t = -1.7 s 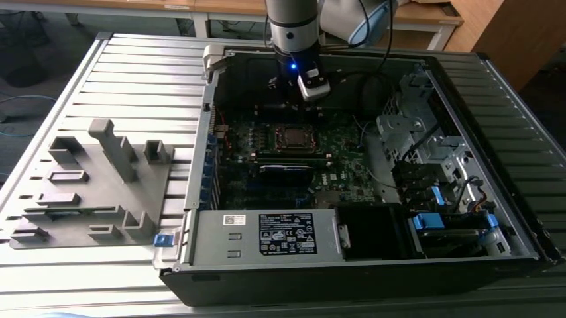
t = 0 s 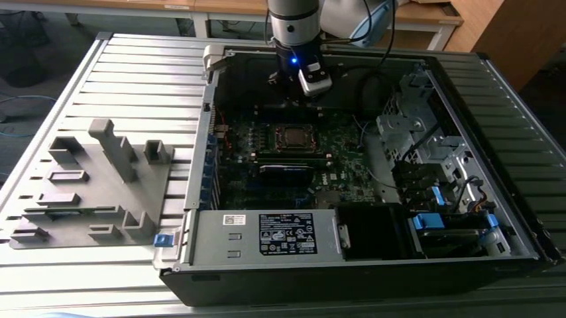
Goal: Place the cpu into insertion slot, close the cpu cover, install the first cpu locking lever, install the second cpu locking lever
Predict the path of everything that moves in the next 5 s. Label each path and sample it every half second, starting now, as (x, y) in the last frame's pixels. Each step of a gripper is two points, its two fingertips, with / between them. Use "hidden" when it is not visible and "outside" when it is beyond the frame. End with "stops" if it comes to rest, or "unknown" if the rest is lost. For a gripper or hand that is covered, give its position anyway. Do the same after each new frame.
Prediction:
gripper: (305, 111)/(305, 111) (305, 111)/(305, 111) (305, 111)/(305, 111) (304, 111)/(304, 111) (304, 111)/(303, 111) (303, 111)/(303, 111) (303, 111)/(303, 111) (302, 111)/(302, 111) (299, 111)/(299, 111) (294, 112)/(294, 112) (294, 112)/(293, 112)

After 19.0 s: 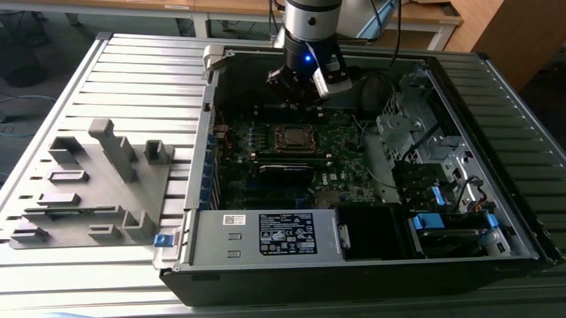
gripper: (303, 116)/(302, 116) (303, 118)/(302, 118) (303, 120)/(303, 120) (303, 122)/(303, 122) (304, 124)/(303, 124) (304, 124)/(303, 124) (304, 125)/(304, 125) (304, 127)/(303, 127) stops

